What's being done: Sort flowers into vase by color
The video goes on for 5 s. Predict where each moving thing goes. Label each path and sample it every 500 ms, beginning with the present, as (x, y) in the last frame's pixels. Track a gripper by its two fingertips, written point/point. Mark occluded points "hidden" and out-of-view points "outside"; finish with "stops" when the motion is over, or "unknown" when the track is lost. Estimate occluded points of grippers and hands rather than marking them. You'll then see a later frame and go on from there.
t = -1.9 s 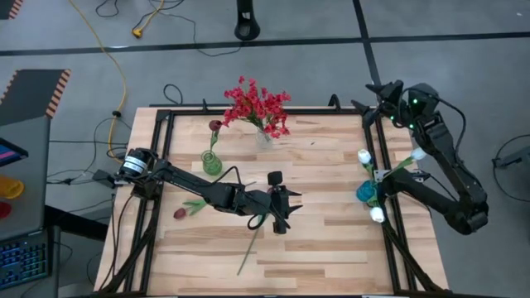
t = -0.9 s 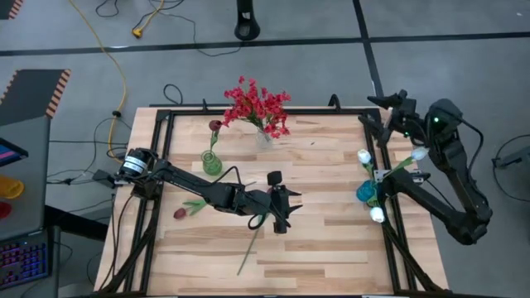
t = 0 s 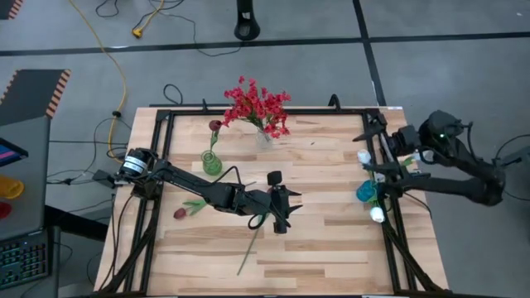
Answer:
robot's left gripper: (301, 195)/(302, 204) (301, 195)/(302, 204) (302, 198)/(303, 207) (300, 201)/(301, 210) (300, 202)/(301, 211) (300, 202)/(301, 211) (300, 202)/(301, 211) (300, 202)/(301, 211) (299, 202)/(300, 211) (261, 198)/(263, 206) (235, 203)/(240, 208)
robot's right gripper: (362, 168)/(351, 141) (342, 186)/(329, 159) (328, 205)/(315, 179) (331, 218)/(319, 191) (351, 216)/(336, 190) (361, 212)/(346, 186) (353, 217)/(339, 193) (357, 214)/(342, 190) (366, 210)/(349, 185) stops

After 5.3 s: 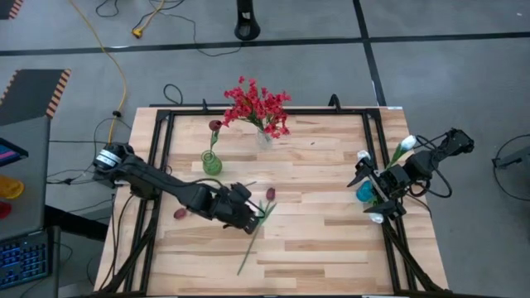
dark red tulip: (258, 227) (258, 227) (258, 227) (258, 227) (258, 227) (257, 227) (258, 220) (251, 213) stops
robot's left gripper: (250, 207)/(255, 212) (252, 207)/(257, 212) (261, 212)/(266, 218) (262, 210)/(267, 216) (259, 223)/(264, 228) (259, 223)/(260, 224) (262, 214)/(262, 214) (259, 199)/(259, 199) (256, 208)/(258, 210) (252, 206)/(257, 213) (250, 209)/(254, 216)
robot's right gripper: (365, 211)/(348, 187) (361, 212)/(345, 187) (350, 199)/(339, 174) (350, 198)/(339, 173) (349, 199)/(339, 173) stops

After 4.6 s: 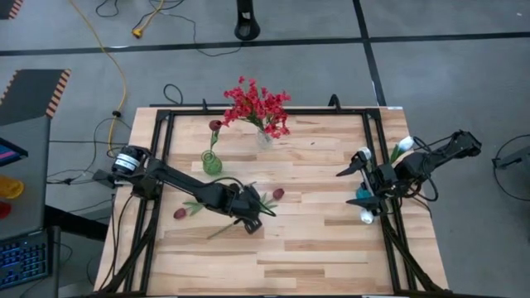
dark red tulip: (249, 212) (249, 212) (250, 209) (239, 188) (228, 170) (215, 156) (202, 142) (227, 164) (263, 167) (217, 148) (200, 140)
robot's left gripper: (251, 206)/(256, 214) (250, 209)/(254, 215) (253, 210)/(253, 210) (254, 185)/(254, 185) (224, 159)/(224, 159) (207, 145)/(207, 145) (205, 135)/(205, 135) (230, 159)/(230, 159) (268, 163)/(268, 163) (212, 141)/(212, 141) (199, 138)/(199, 138)

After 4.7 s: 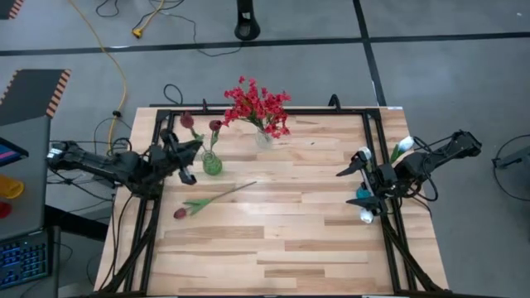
dark red tulip: (199, 141) (201, 139) (203, 138) (205, 137) (209, 146) stops
robot's left gripper: (202, 140)/(202, 140) (201, 140)/(201, 140) (210, 141)/(210, 141) (206, 135)/(208, 138) (199, 133)/(208, 141) (201, 140)/(209, 151) (203, 146)/(210, 158) (210, 153)/(215, 165) (217, 161)/(222, 173) (227, 172)/(231, 184) (262, 185)/(266, 197)
robot's right gripper: (346, 201)/(336, 176) (346, 201)/(336, 176) (346, 201)/(336, 176) (346, 201)/(336, 176) (346, 201)/(336, 176) (350, 199)/(338, 174) (370, 185)/(354, 160) (375, 183)/(358, 156) (377, 181)/(358, 153) (366, 191)/(349, 162) (366, 191)/(349, 162)

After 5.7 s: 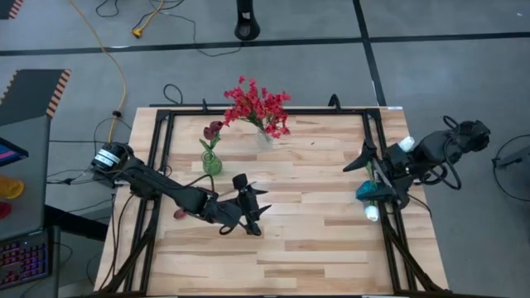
robot's right gripper: (358, 197)/(344, 171) (361, 188)/(359, 175) (372, 184)/(382, 176) (364, 191)/(377, 182) (361, 189)/(371, 176) (368, 179)/(374, 166) (372, 191)/(378, 180) (376, 199)/(381, 186) (374, 198)/(379, 184) (373, 191)/(379, 178) (370, 189)/(377, 176)

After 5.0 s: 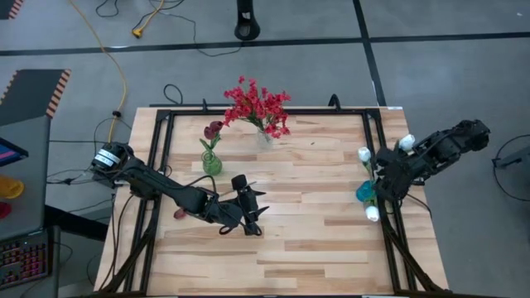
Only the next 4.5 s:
robot's right gripper: (370, 189)/(377, 176) (368, 185)/(374, 171) (364, 190)/(368, 174) (365, 194)/(368, 177) (364, 194)/(368, 177) (362, 192)/(364, 174) (361, 192)/(364, 174) (367, 188)/(371, 172) (366, 188)/(370, 172) (364, 179)/(368, 163)

